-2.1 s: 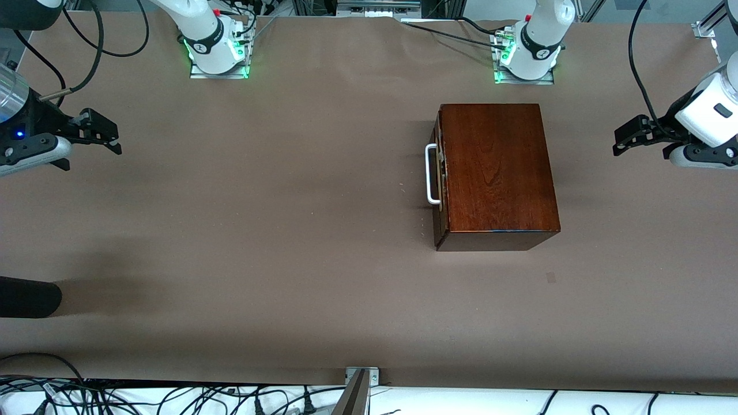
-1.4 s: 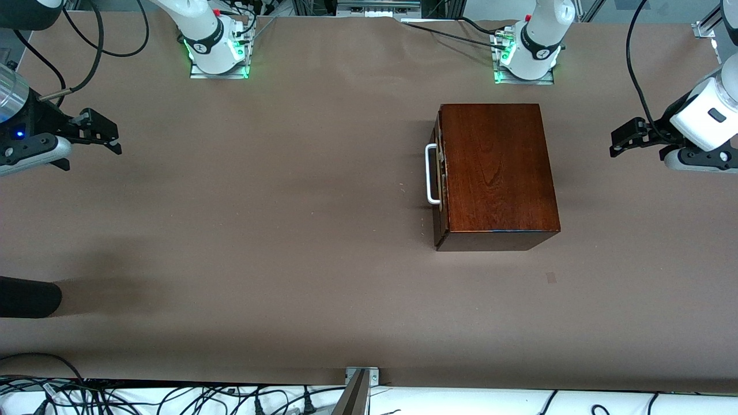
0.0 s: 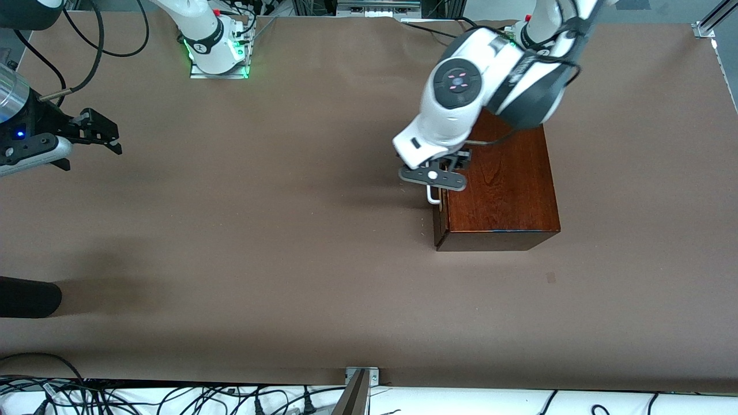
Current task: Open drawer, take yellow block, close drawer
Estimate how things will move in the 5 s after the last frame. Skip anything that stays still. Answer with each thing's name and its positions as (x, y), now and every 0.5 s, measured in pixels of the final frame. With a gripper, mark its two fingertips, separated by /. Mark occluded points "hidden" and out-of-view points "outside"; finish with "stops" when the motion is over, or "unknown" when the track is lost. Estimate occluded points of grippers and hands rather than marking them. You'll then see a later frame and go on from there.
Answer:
wooden drawer with white handle: (482, 174) (482, 174) (482, 174) (482, 174) (464, 174) (446, 174) stops
robot's left gripper: (411, 159)/(448, 166) (407, 161)/(441, 168) (407, 166)/(439, 171) (399, 171)/(429, 175) (378, 173)/(409, 176) (357, 170)/(389, 171) (354, 171)/(388, 172) (447, 175)/(490, 171) (570, 186)/(615, 188) (610, 142)/(657, 146) (600, 147)/(645, 153)
robot's right gripper: (70, 166)/(118, 151) (70, 166)/(118, 151) (70, 166)/(118, 151) (70, 166)/(118, 151) (70, 166)/(118, 151) (70, 166)/(118, 151) (69, 166)/(116, 152) (72, 165)/(119, 151) (136, 176)/(176, 158) (253, 151)/(282, 122) (363, 141)/(373, 109)

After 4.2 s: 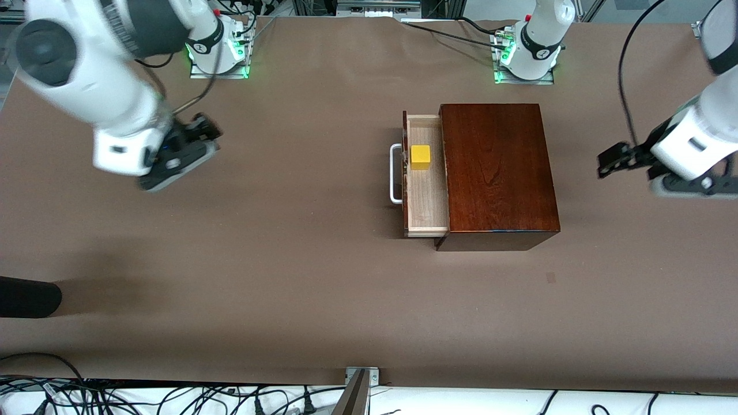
yellow block: (421, 156) (421, 156) (421, 156) (421, 156) (421, 156) (421, 156) (421, 156) (424, 149) (416, 144) (324, 168) (231, 188)
robot's left gripper: (602, 171)/(648, 173) (603, 143)/(649, 147) (599, 147)/(645, 153) stops
robot's right gripper: (181, 170)/(218, 146) (309, 141)/(330, 110) (397, 146)/(401, 116) (415, 154)/(415, 125) (421, 162)/(418, 134) (422, 165)/(418, 138) (420, 169)/(417, 145) (422, 167)/(420, 151) (421, 152)/(421, 135) (335, 176)/(344, 154) (213, 200)/(233, 180)

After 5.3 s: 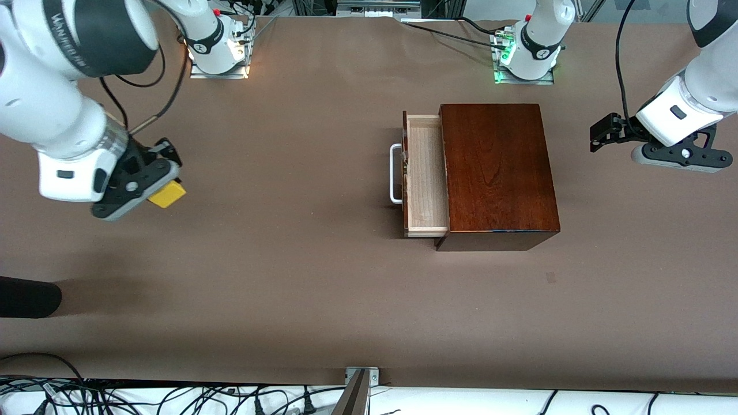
yellow block: (166, 191) (158, 194) (176, 195) (198, 196) (211, 197) stops
robot's left gripper: (594, 146)/(640, 153) (594, 146)/(640, 153) (592, 146)/(638, 153) (586, 145)/(632, 152) (554, 136)/(599, 147) (483, 137)/(523, 158) (389, 90)/(418, 119) (385, 117)/(405, 152) (389, 137)/(388, 172) (386, 139)/(379, 170) (396, 154)/(391, 184)
robot's right gripper: (150, 197)/(173, 181) (142, 197)/(163, 187) (177, 196)/(197, 192) (196, 196)/(214, 193) (202, 197)/(219, 195) (205, 200)/(222, 198) (193, 203)/(223, 199) (160, 187)/(196, 178) (122, 152)/(165, 141) (105, 147)/(150, 136) (96, 148)/(144, 137)

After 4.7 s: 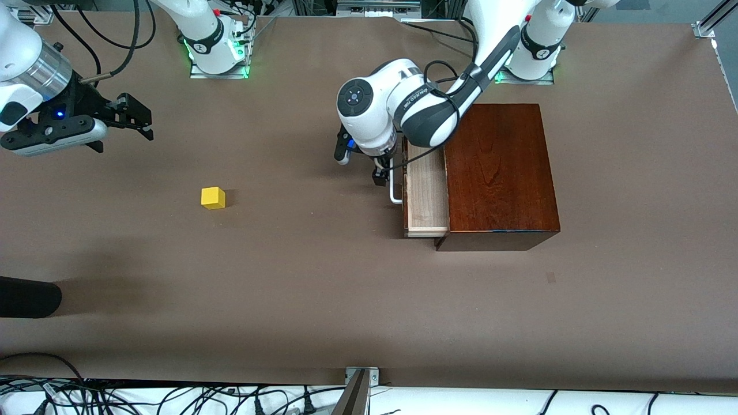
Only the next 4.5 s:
wooden drawer with white handle: (446, 174) (461, 174) (477, 174) (482, 174) stops
robot's left gripper: (393, 149)/(386, 179) (396, 153)/(393, 184) (412, 155)/(412, 187) (426, 161)/(428, 193) (425, 156)/(428, 189) (471, 136)/(486, 173) (562, 166)/(605, 194) (589, 146)/(641, 155) (623, 153)/(673, 156) (623, 151)/(671, 153)
robot's right gripper: (103, 148)/(149, 137) (92, 147)/(140, 137) stops

